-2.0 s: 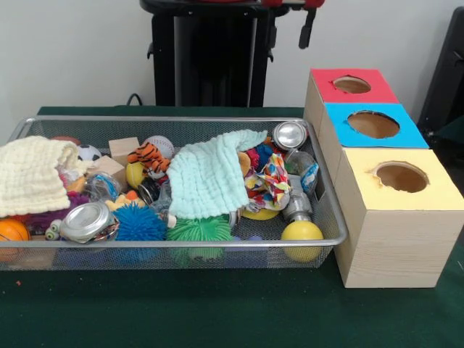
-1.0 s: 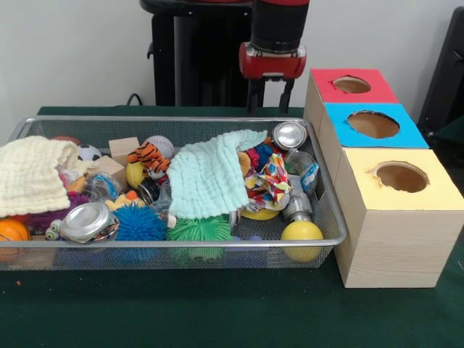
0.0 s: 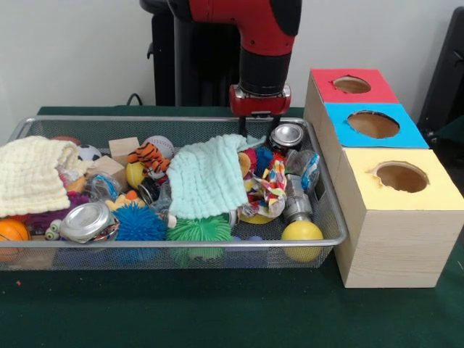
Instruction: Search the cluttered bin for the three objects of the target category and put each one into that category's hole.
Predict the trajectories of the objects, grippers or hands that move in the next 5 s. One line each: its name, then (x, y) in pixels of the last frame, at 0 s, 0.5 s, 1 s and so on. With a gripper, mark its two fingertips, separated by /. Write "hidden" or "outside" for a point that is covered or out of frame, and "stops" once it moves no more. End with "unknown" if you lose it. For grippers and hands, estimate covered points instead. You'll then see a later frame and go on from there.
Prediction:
crushed red soda can: (287, 139) (287, 139) (286, 140) (284, 145) (283, 152) (283, 152) (283, 152) (283, 152) (283, 152) (283, 152) hidden
gripper: (266, 145)/(245, 146) (272, 146)/(251, 147) (279, 137)/(258, 139) (279, 137)/(257, 139) (278, 138)/(255, 140) (275, 131)/(250, 132) (271, 129)/(246, 129) (274, 148)/(246, 148) (277, 167)/(249, 168) (279, 179)/(252, 180) (281, 199)/(254, 201)

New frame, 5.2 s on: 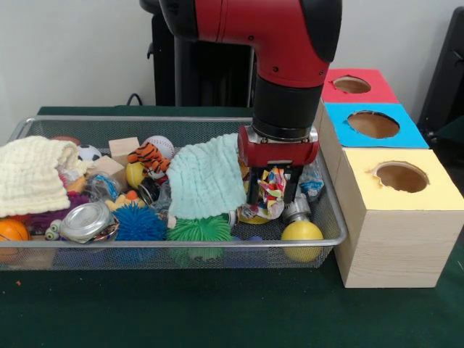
crumpled polka-dot paper: (264, 191) (265, 192) (264, 192) (263, 192) (260, 192) (260, 177) (260, 156) (262, 120) (290, 105) (345, 96) (402, 100)
gripper: (282, 204)/(255, 206) (281, 206)/(256, 208) (280, 205)/(256, 208) (278, 207)/(257, 209) (269, 209)/(269, 209) (271, 206)/(271, 206) (275, 174)/(275, 174) (276, 138)/(276, 138) (300, 126)/(300, 126) (361, 118)/(361, 118) (437, 111)/(437, 111)

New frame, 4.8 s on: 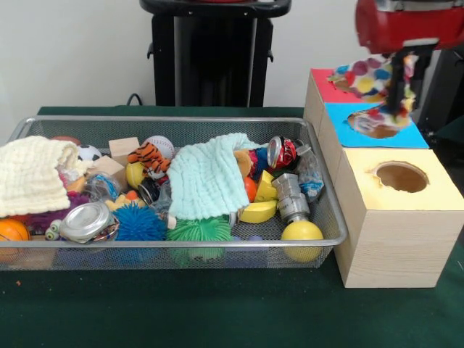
crumpled polka-dot paper: (378, 92) (426, 107) (445, 134) (435, 158) (417, 166) (407, 167) (396, 161) (389, 156) stops
gripper: (398, 113)/(398, 113) (462, 119)/(462, 119) outside (462, 175)/(462, 175) (432, 182)/(432, 182) (424, 183)/(424, 183) (405, 177)/(405, 177) (395, 169)/(395, 169) (395, 168)/(395, 168) (395, 167)/(395, 167) (404, 168)/(376, 169)

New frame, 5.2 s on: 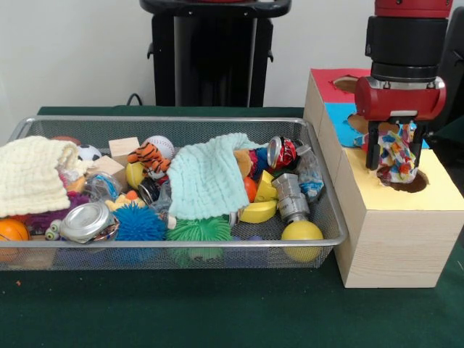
crumpled polka-dot paper: (390, 153) (391, 153) (397, 149) (398, 147) (396, 155) stops
gripper: (404, 168)/(375, 169) (407, 169)/(379, 170) (422, 160)/(394, 161) (436, 147)/(407, 150) (450, 147)/(419, 150) (446, 139)/(414, 141) (443, 109)/(409, 111) (430, 86)/(410, 86) (422, 81)/(422, 81) (408, 83)/(408, 83) (389, 96)/(389, 96)

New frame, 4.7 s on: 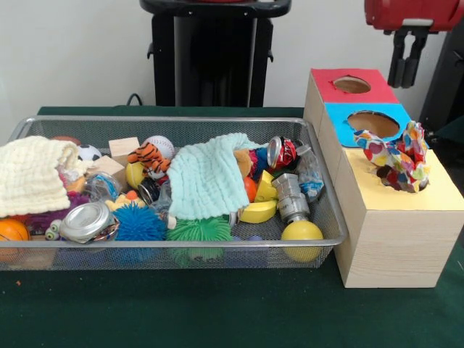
crumpled polka-dot paper: (397, 158) (397, 158) (397, 158) (397, 158) (399, 160) (401, 162) (402, 164) (404, 167) (403, 172) (403, 177) (403, 181)
gripper: (398, 87)/(398, 87) (386, 99)/(386, 99) (381, 111)/(381, 111) (382, 130)/(382, 130) (385, 149)/(385, 149) (390, 153)/(390, 153) (394, 158)/(394, 158) (401, 164)/(401, 164) (400, 175)/(400, 175) (396, 187)/(396, 187) (389, 200)/(389, 200)

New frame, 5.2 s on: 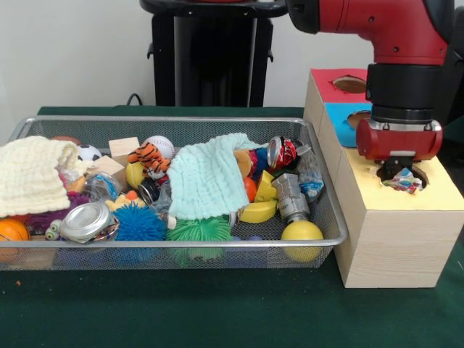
gripper: (391, 207)/(391, 207) (397, 215)/(397, 215) (401, 222)/(401, 222) (397, 220)/(397, 220) (384, 208)/(384, 208) (378, 199)/(378, 199) (374, 203)/(374, 203) (376, 204)/(376, 204) (376, 201)/(376, 201) (388, 179)/(388, 179) (411, 138)/(411, 138)

